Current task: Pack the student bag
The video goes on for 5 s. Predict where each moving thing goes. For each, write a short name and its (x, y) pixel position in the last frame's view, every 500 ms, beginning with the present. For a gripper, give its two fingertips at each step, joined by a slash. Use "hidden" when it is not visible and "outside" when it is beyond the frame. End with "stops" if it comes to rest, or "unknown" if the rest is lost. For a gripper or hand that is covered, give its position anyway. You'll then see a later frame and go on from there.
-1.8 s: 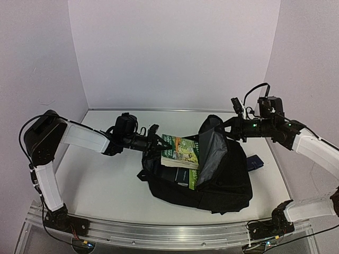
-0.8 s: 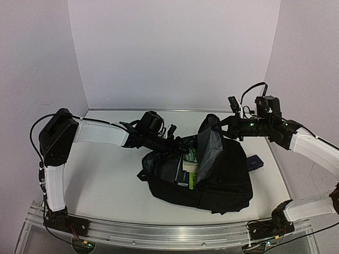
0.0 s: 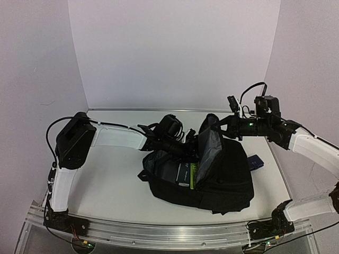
robot's left gripper: (199, 162)/(203, 160) (188, 160)/(198, 159) (138, 137)/(152, 132) (129, 143)/(144, 138) (128, 144)/(144, 140) (155, 150)/(169, 153) (188, 191)/(198, 200) (196, 189)/(203, 194) (198, 191)/(203, 194) (200, 196)/(205, 198) (203, 198)/(203, 198)
robot's right gripper: (210, 131)/(210, 131) (208, 132)/(208, 132) (192, 138)/(192, 138) (155, 155)/(157, 155) (139, 152)/(154, 153) (178, 128)/(195, 131) (201, 137)/(218, 142) (203, 140)/(219, 147) (203, 141)/(219, 148) stops

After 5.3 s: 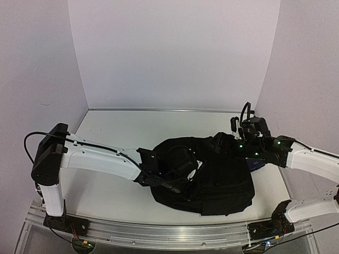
black backpack: (202, 176) (197, 171) (192, 169) (189, 168) (188, 168) (187, 167) (185, 167) (182, 170) (179, 173) stops
robot's left gripper: (198, 195)/(198, 195) (179, 187)/(179, 187) (161, 178)/(161, 178) (154, 169)/(154, 169) (154, 167)/(154, 167) (150, 161)/(150, 161) (141, 153)/(141, 153) (136, 141)/(136, 141) (135, 143)/(135, 143) (129, 148)/(129, 148) (127, 148)/(127, 148)
robot's right gripper: (204, 149)/(219, 155) (205, 156)/(221, 162) (200, 160)/(214, 162) (166, 192)/(180, 177) (165, 197)/(175, 184) (169, 188)/(169, 188) (168, 189)/(168, 189) (162, 194)/(162, 194) (152, 202)/(152, 201) (133, 192)/(149, 180) (123, 171)/(136, 162)

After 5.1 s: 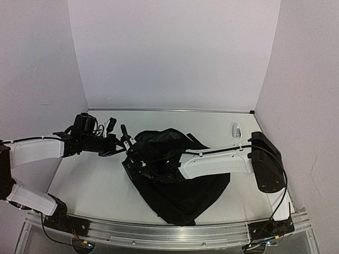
black backpack: (178, 174) (177, 176) (175, 178) stops
robot's left gripper: (127, 148)/(127, 148) (126, 147)/(126, 147) (127, 146)/(127, 146) (128, 149)/(128, 149) (126, 147)/(126, 147) (123, 150)/(128, 147) (111, 156)/(119, 150) (118, 163)/(123, 158) (121, 165)/(124, 162) (123, 165)/(124, 164) (123, 165)/(123, 165)
robot's right gripper: (121, 172)/(131, 165) (126, 172)/(126, 172) (125, 187)/(125, 187) (123, 193)/(123, 193) (120, 192)/(130, 183) (130, 166)/(143, 160) (127, 170)/(138, 168) (124, 171)/(132, 172) (124, 171)/(127, 172) (124, 169)/(125, 169) (126, 166)/(126, 166)

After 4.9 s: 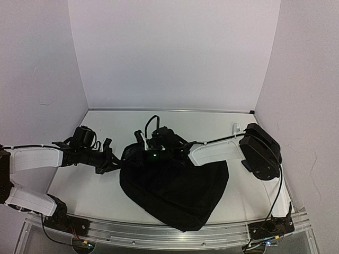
black backpack: (174, 180) (174, 180) (174, 180) (173, 180) (172, 180) (172, 179) (172, 179) (172, 179) (171, 179) (169, 178) (167, 177)
robot's left gripper: (123, 165)/(124, 165) (122, 167)/(122, 167) (122, 165)/(122, 165) (118, 166)/(118, 166) (114, 166)/(114, 166) (109, 159)/(117, 156) (124, 138)/(136, 139) (134, 139)/(141, 140) (140, 141)/(140, 141) (138, 138)/(138, 138) (131, 139)/(131, 139)
robot's right gripper: (125, 169)/(125, 169) (127, 164)/(127, 164) (127, 156)/(127, 156) (134, 148)/(134, 148) (144, 146)/(144, 146) (145, 139)/(145, 139) (144, 140)/(144, 140) (145, 141)/(145, 141) (149, 143)/(149, 143) (158, 139)/(158, 139) (159, 136)/(163, 135)

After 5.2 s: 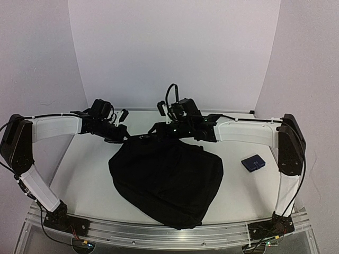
black backpack: (167, 177) (167, 177) (167, 177) (167, 177) (167, 177) (166, 176) (165, 174) (164, 169) (162, 162) (163, 163) (166, 163)
robot's left gripper: (131, 139)/(132, 139) (132, 139)/(132, 139) (132, 139)/(132, 139) (130, 139)/(130, 139) (129, 138)/(129, 138) (128, 138)/(128, 138) (128, 137)/(129, 137) (139, 125)/(139, 125) (125, 117)/(140, 114) (109, 153)/(123, 142) (127, 153)/(128, 152)
robot's right gripper: (146, 139)/(154, 138) (140, 149)/(145, 147) (140, 147)/(140, 147) (146, 140)/(146, 140) (154, 140)/(154, 140) (165, 140)/(165, 140) (172, 143)/(172, 143) (180, 125)/(188, 127) (186, 142)/(200, 144) (192, 151)/(198, 152) (197, 158)/(199, 158)

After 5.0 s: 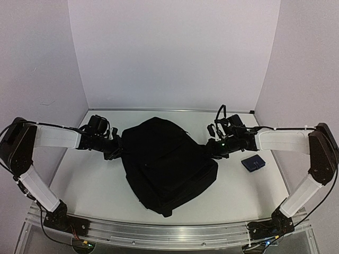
robot's left gripper: (128, 153)/(129, 152) (132, 146)/(138, 141) (129, 155)/(138, 148) (130, 159)/(137, 155) (134, 157)/(134, 157) (134, 158)/(134, 157) (134, 157)/(134, 157) stops
robot's right gripper: (197, 158)/(199, 158) (201, 155)/(207, 158) (171, 147)/(178, 149) (146, 169)/(153, 171) (141, 169)/(146, 170) (144, 171)/(145, 171) (147, 169)/(147, 169) (154, 165)/(154, 165) (155, 158)/(159, 158) (144, 165)/(153, 165) (151, 157)/(162, 158)

